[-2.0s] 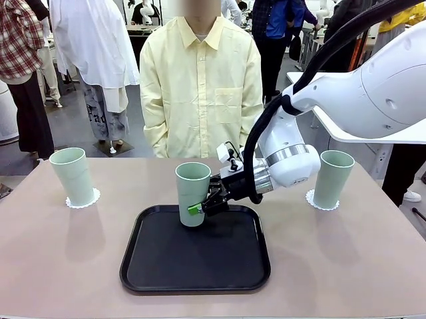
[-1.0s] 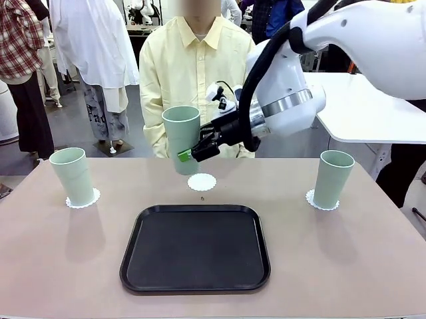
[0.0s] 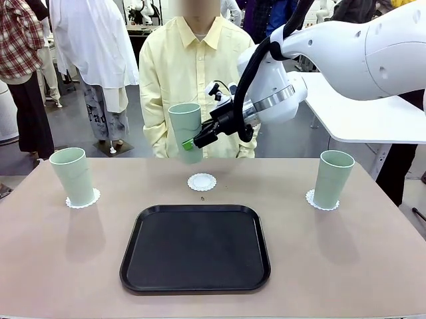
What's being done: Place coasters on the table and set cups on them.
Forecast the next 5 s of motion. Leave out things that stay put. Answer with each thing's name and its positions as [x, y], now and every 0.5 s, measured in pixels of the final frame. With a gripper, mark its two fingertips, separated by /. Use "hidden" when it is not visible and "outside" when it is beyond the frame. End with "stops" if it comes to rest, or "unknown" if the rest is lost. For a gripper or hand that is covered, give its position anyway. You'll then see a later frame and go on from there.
pale green cup: [186, 133] [192, 133] [197, 140] [206, 142] [205, 144] [204, 154] [202, 159] stops
robot's right gripper: [190, 138]/[185, 147] [195, 136]/[192, 146] [194, 143]/[194, 153] [204, 145]/[203, 155] [205, 147]/[203, 157] [203, 156]/[203, 166] [201, 162]/[201, 172] [202, 162]/[202, 173] [204, 164]/[206, 177] [219, 157]/[220, 170] [245, 145]/[235, 155]

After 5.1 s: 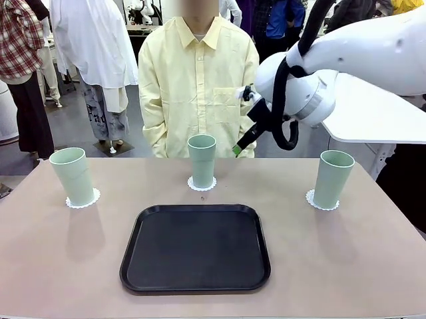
robot's right gripper: [249, 141]/[236, 151] [268, 125]/[250, 141] [264, 126]/[246, 142] [266, 125]/[247, 141] [270, 125]/[249, 138] [349, 132]/[325, 123] [377, 156]/[364, 137] [396, 166]/[393, 142] [400, 180]/[403, 155] stops

